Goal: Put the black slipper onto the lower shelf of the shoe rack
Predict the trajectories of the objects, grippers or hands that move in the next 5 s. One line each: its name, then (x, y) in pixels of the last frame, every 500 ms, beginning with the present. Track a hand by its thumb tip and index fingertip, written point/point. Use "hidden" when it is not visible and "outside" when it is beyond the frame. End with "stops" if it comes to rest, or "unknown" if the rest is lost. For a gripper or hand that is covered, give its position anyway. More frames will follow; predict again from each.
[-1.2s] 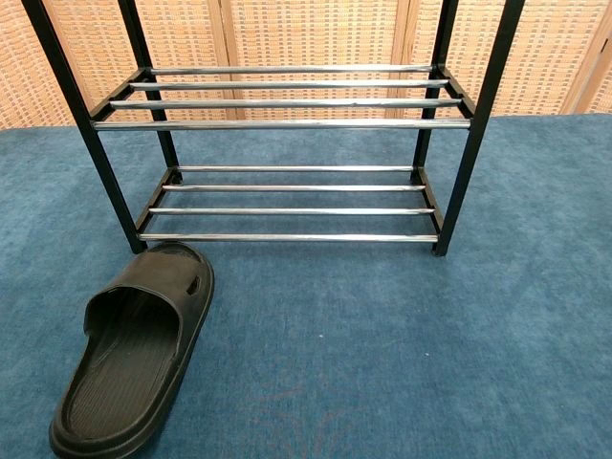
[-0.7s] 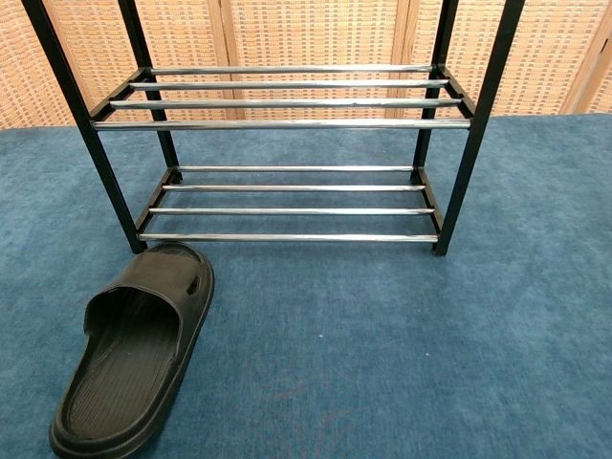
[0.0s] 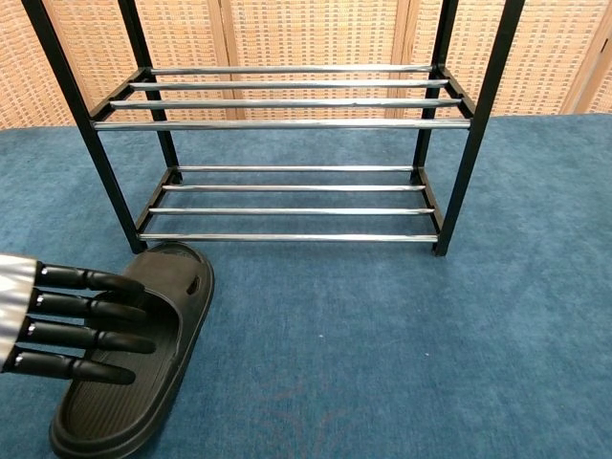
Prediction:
black slipper: (136, 348) (136, 348) (136, 348) (143, 352) (143, 365) (148, 355) (162, 314) (187, 251) (197, 206) (203, 199) (205, 204)
five-fingered robot hand: (0, 411)/(135, 378) (50, 362)/(185, 368) (78, 387)/(210, 399) (90, 409)/(184, 417) (83, 433)/(180, 439) (72, 446)/(169, 450) (92, 406)/(184, 410) (132, 302)/(216, 316) (153, 245)/(234, 254) (163, 233)/(241, 240) (156, 237)/(240, 247)

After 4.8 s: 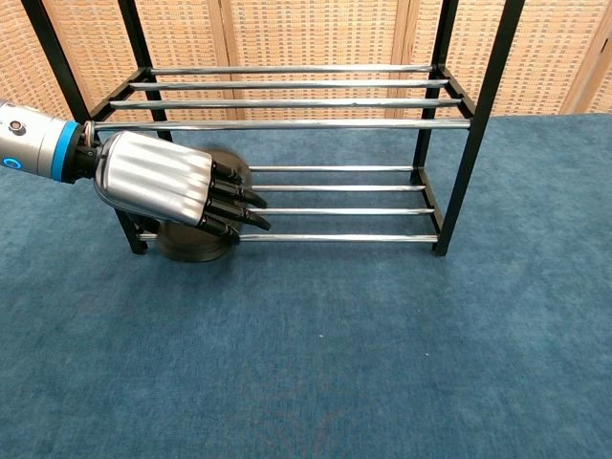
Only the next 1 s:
five-fingered robot hand: (161, 229)/(239, 239) (150, 249)/(242, 260) (90, 290)/(189, 275)

